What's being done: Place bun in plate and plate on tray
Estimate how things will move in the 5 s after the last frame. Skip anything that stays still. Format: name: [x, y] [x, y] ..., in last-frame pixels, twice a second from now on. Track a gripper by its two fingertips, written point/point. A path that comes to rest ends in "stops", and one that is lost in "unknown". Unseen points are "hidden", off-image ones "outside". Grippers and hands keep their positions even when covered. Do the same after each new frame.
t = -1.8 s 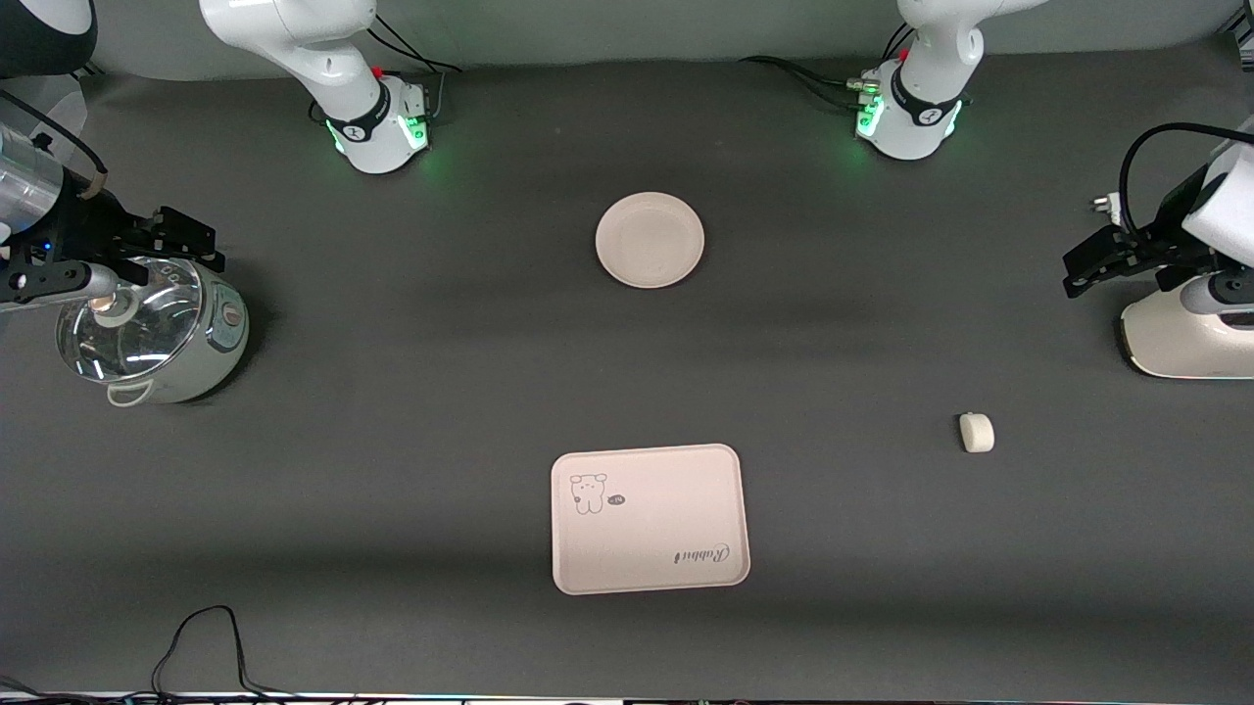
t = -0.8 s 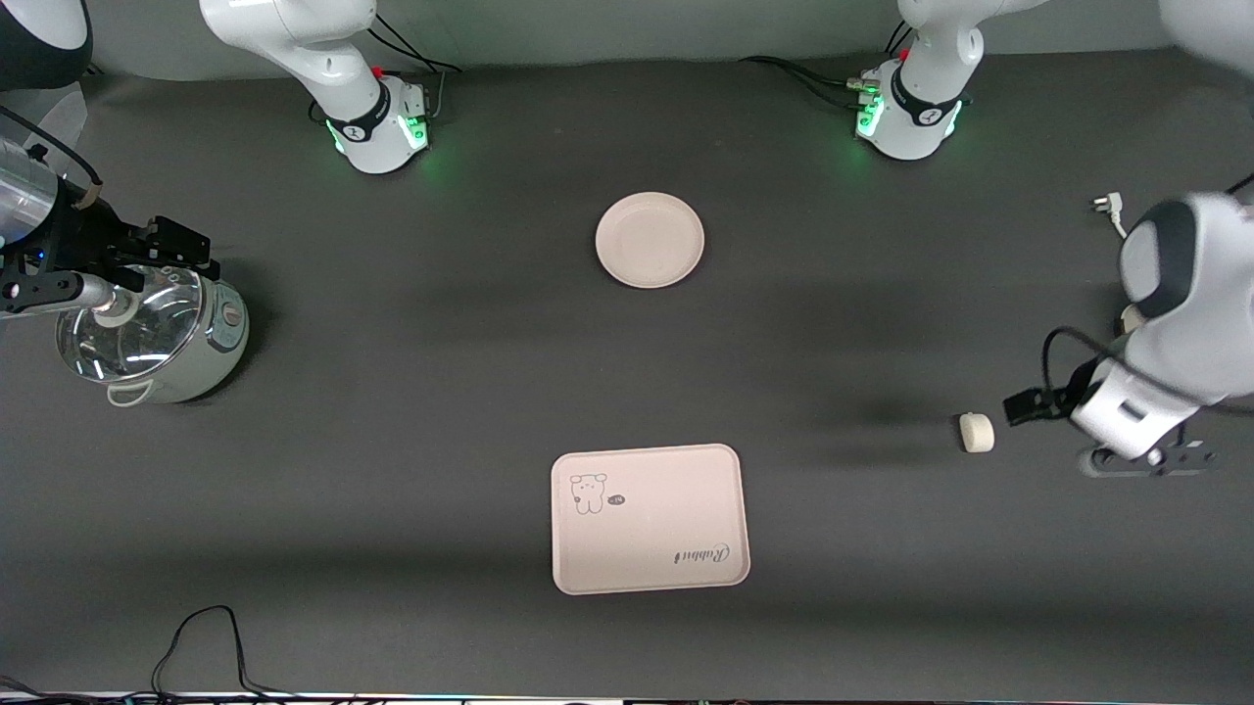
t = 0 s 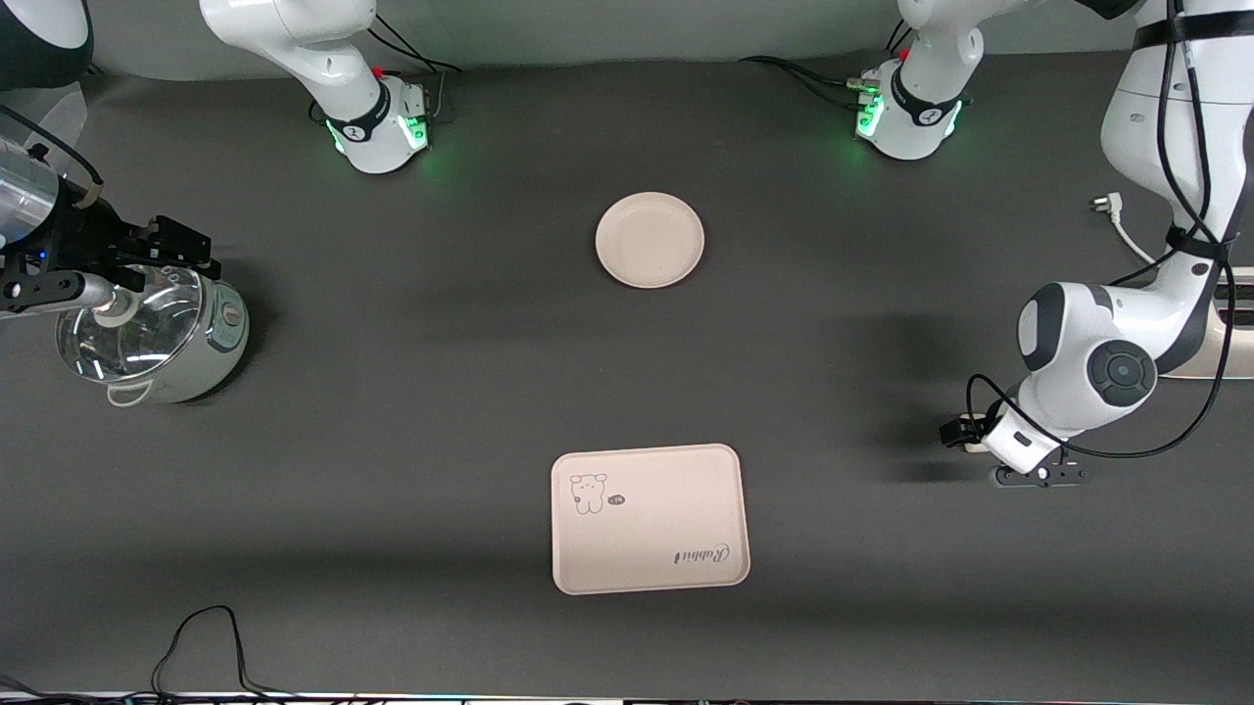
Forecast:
white bun: [976, 433] [976, 433] [965, 428] hidden hidden [643, 242] [643, 257] [643, 257] hidden hidden [643, 257]
robot's left gripper: [949, 443]/[1004, 441] [953, 435]/[988, 433] [965, 436]/[981, 436] [856, 357]/[880, 358] [673, 253]/[697, 253] [627, 236]/[649, 236] [629, 256]/[652, 254] [611, 253]/[659, 250] [609, 283]/[661, 279] [629, 319]/[687, 318] [712, 338]/[779, 342]
robot's right gripper: [146, 284]/[215, 273] [142, 284]/[212, 273] [143, 285]/[213, 274] [148, 290]/[217, 279] [183, 298]/[251, 286] [274, 335]/[328, 324] [319, 366]/[360, 362] [302, 353]/[336, 348] [319, 345]/[349, 337] [371, 325]/[398, 312] [444, 302]/[475, 286]

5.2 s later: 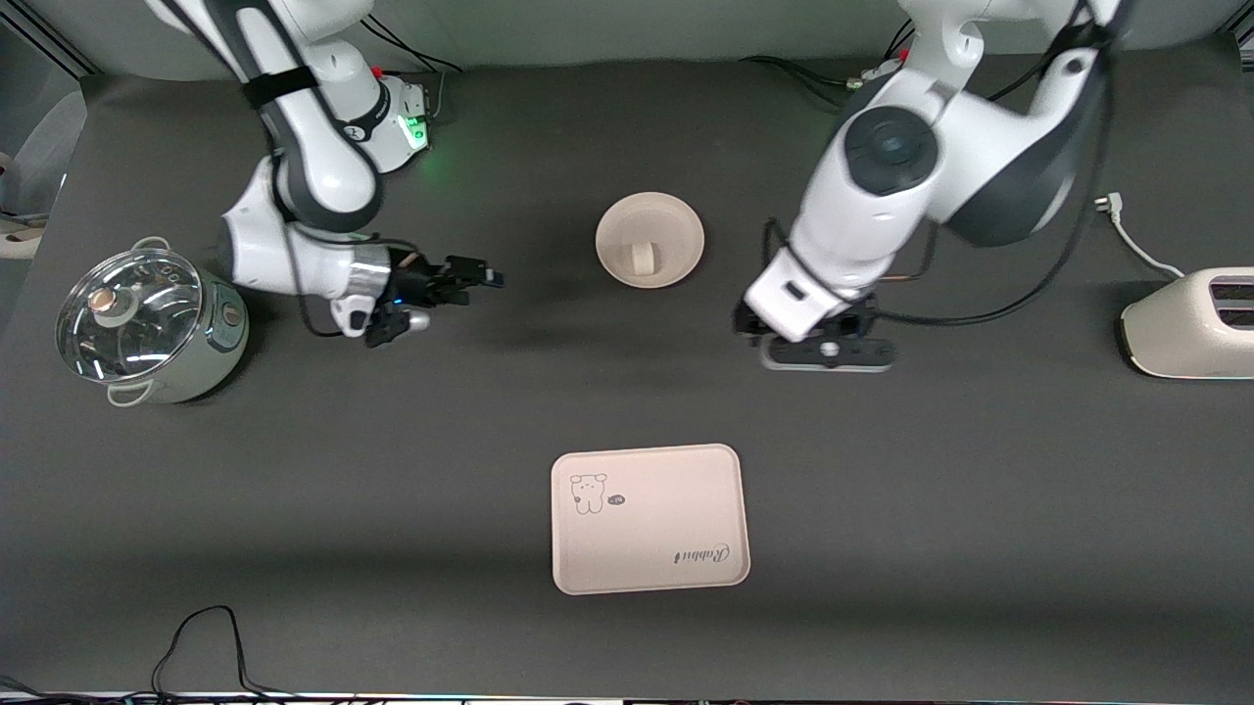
white bun: [643, 257] [643, 257] [643, 257] [643, 257] [643, 257] [643, 257] [650, 250] [662, 250] [654, 292] [661, 334] [653, 403]
round beige plate: [651, 239] [651, 239] [651, 239] [651, 239] [651, 239] [651, 239] [654, 238] [656, 247] [649, 286] [655, 328] [647, 395]
robot's left gripper: [760, 339]/[831, 341] [975, 335]/[1058, 343] [1039, 318]/[1124, 324] [1051, 310]/[1135, 313] [1066, 307]/[1150, 308] [1079, 296]/[1163, 295] [1071, 297]/[1153, 297] stops
robot's right gripper: [472, 297]/[504, 281] [536, 274]/[572, 260] [559, 266]/[591, 252] [571, 252]/[601, 240] [580, 237]/[609, 226] [591, 230]/[616, 220] [607, 240]/[618, 235] [611, 243]/[613, 243] [590, 292]/[592, 291] [608, 324]/[610, 323] [574, 384]/[577, 384]

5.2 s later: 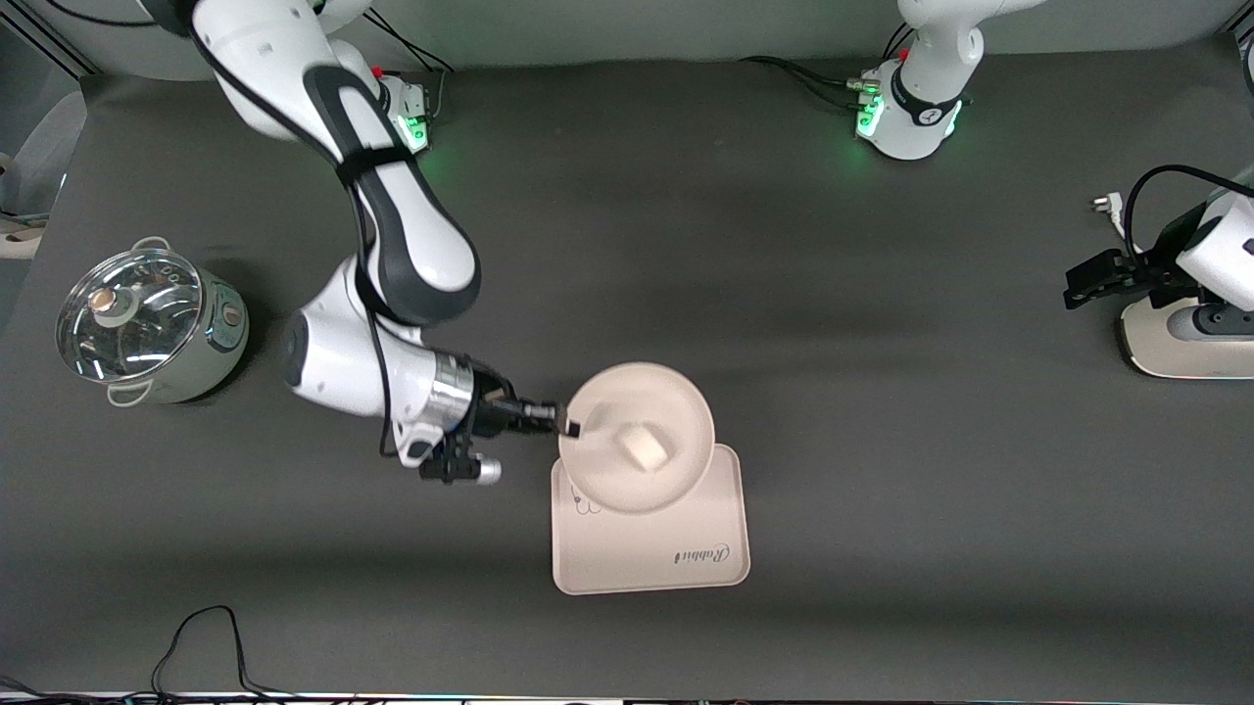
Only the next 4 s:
white bun: [643, 446] [643, 505] [643, 517] stops
round beige plate: [637, 437] [638, 498] [640, 510] stops
robot's right gripper: [573, 433]/[575, 433] [582, 494]/[584, 494] [586, 501]/[589, 501] [587, 503]/[592, 504] [564, 498]/[600, 501] [462, 486]/[515, 477] [276, 419]/[332, 405] [198, 361]/[261, 346] [127, 336]/[198, 320]

